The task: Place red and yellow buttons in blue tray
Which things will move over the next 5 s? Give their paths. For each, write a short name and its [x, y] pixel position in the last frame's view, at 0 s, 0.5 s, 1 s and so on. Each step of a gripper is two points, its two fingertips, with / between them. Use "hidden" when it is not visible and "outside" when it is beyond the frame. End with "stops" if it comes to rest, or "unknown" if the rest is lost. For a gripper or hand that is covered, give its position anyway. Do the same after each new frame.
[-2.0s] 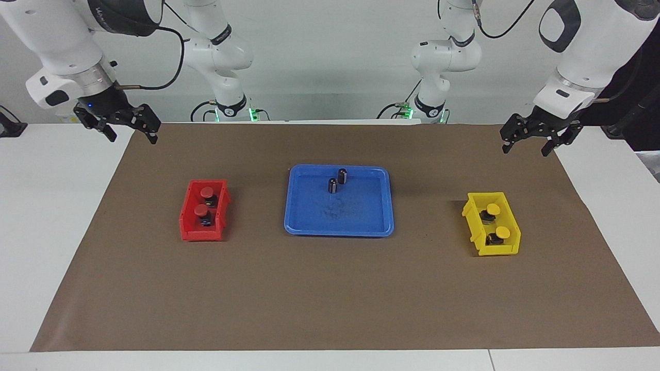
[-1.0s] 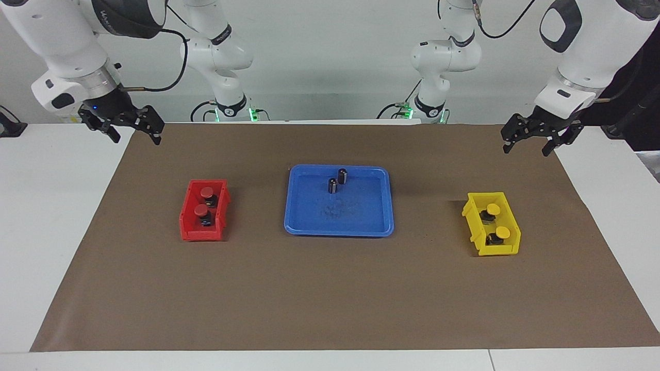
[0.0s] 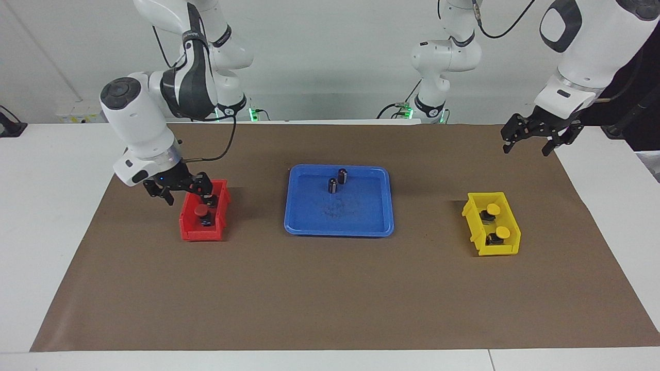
red button: [203, 214] [203, 214] [203, 214] [203, 214] [200, 211] [251, 211] [301, 210] [333, 211] stops
yellow button: [498, 236] [498, 236] [498, 236] [498, 236] [498, 236] [498, 236] [498, 236] [498, 236] [498, 236] [504, 235] [445, 219]
robot's left gripper: [508, 151]/[545, 153] [508, 151]/[544, 153] [508, 151]/[544, 153] [509, 151]/[545, 153] [511, 151]/[547, 153] [504, 192]/[532, 193] [496, 230]/[521, 229] [498, 233]/[521, 232] [494, 235]/[517, 233] [497, 237]/[510, 236] [471, 217]/[486, 216]
robot's right gripper: [174, 204]/[205, 203] [187, 207]/[209, 207] [190, 209]/[211, 209] [192, 211]/[209, 211] [193, 209]/[206, 209] [198, 202]/[213, 201] [303, 208]/[316, 209] [326, 209]/[338, 210] [319, 210]/[341, 213] [213, 196]/[245, 199] [187, 192]/[213, 191]

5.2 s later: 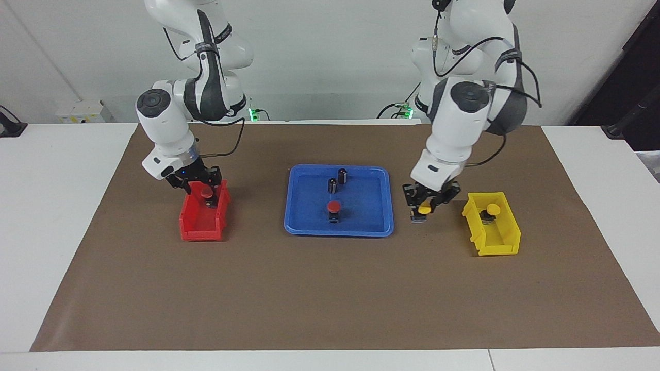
red button: [208, 196] [208, 196] [207, 195] [206, 192] [232, 194] [294, 202] [307, 208] stops
yellow button: [421, 212] [367, 206] [361, 211] [357, 210] stops
robot's left gripper: [423, 213]/[437, 212] [362, 207]/[374, 207] [350, 211]/[362, 211] [350, 211]/[362, 211] [354, 207]/[381, 208] [434, 186]/[466, 189] [494, 153]/[531, 158] [507, 172]/[544, 176] [496, 212]/[523, 215] [486, 214]/[508, 216] [488, 209]/[508, 210]
robot's right gripper: [190, 193]/[214, 191] [195, 196]/[215, 195] [201, 198]/[214, 197] [191, 191]/[205, 190] [232, 195]/[246, 194] [286, 202]/[300, 203] [300, 208]/[313, 208] [297, 210]/[310, 210] [279, 208]/[308, 209] [210, 181]/[245, 188] [145, 133]/[184, 138]

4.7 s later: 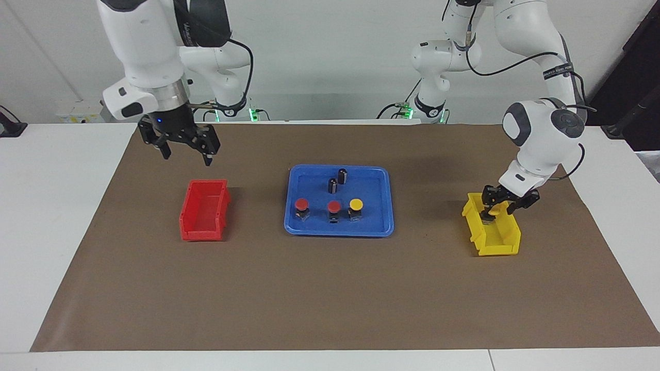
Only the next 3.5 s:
yellow button: [490, 213] [490, 213] [490, 213] [494, 209] [437, 206] [385, 206] stops
robot's left gripper: [488, 211]/[509, 213] [487, 209]/[507, 210] [484, 209]/[504, 211] [492, 210]/[505, 210] [432, 204]/[446, 204] [377, 204]/[390, 205] [374, 206]/[389, 207] [387, 207]/[416, 207]
robot's right gripper: [168, 156]/[206, 162] [140, 133]/[179, 137] [143, 134]/[182, 137] [146, 133]/[184, 136] [136, 136]/[175, 137] stops

